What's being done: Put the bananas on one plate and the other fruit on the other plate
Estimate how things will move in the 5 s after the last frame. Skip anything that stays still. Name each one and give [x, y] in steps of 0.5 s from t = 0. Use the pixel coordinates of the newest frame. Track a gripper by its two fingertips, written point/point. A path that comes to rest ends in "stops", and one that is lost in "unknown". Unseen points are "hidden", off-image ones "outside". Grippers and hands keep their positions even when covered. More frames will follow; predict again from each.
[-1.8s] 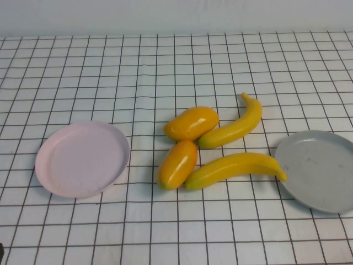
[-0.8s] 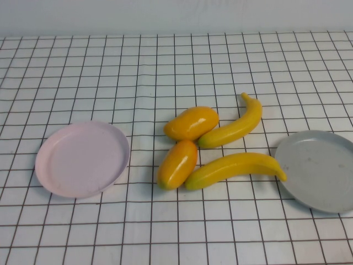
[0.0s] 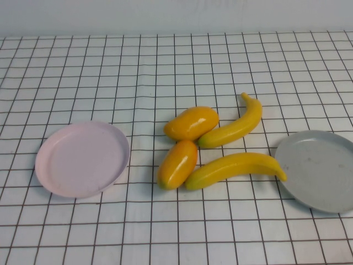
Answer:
orange mango with green tip: [178, 165] [178, 165] [178, 165] [177, 165] [167, 161] [127, 129] [97, 134] [77, 149] [75, 151] [97, 154] [101, 155]
long yellow banana: [235, 168] [235, 168] [235, 168] [235, 168] [237, 181] [238, 190] stops
robot's left gripper: outside outside [124, 158]/[155, 185] [171, 141]/[199, 161] [162, 156]/[185, 169] [128, 113]/[152, 125] [65, 140]/[90, 146] [61, 142]/[91, 149] [66, 127]/[97, 137] [158, 93]/[182, 111] [181, 120]/[202, 136]

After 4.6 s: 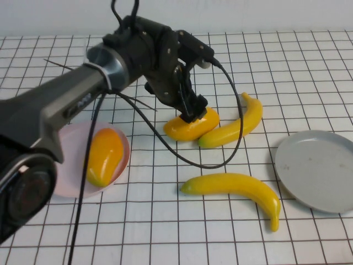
orange mango with green tip: [105, 157] [100, 155] [103, 158] [110, 156] stops
orange mango: [192, 123] [192, 119] [151, 91] [84, 131] [70, 155] [71, 159] stops
robot's left gripper: [170, 97]/[193, 115] [180, 121]/[199, 136] [144, 88]/[163, 105] [60, 143]/[87, 150] [57, 149]/[82, 154] [76, 116]/[77, 117] outside outside outside outside outside

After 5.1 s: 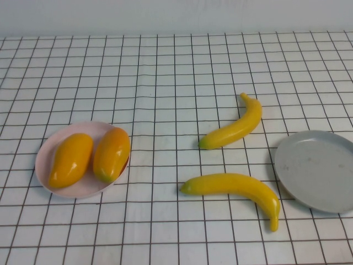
robot's right gripper: outside outside outside outside outside outside outside [280, 170]/[298, 153] [237, 174]/[251, 151] [230, 189]/[240, 168] [223, 184]/[229, 171]

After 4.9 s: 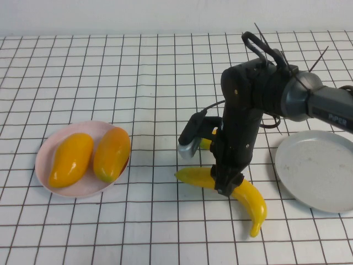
long yellow banana: [229, 190] [289, 170] [338, 155] [339, 161] [327, 168] stops
shorter yellow banana: [236, 128] [236, 128] [236, 128] [236, 128] [236, 128] [236, 128] [237, 128] [242, 112] [291, 111] [351, 126] [347, 136]
robot's right gripper: [224, 192]/[229, 178] [288, 145]/[304, 136] [327, 158]/[350, 150] [311, 127]/[331, 124] [239, 135]/[260, 126] [219, 103]/[241, 96] [247, 102]/[268, 102] [242, 118]/[256, 119] [307, 83]/[323, 76] [344, 132]/outside [337, 151]/outside

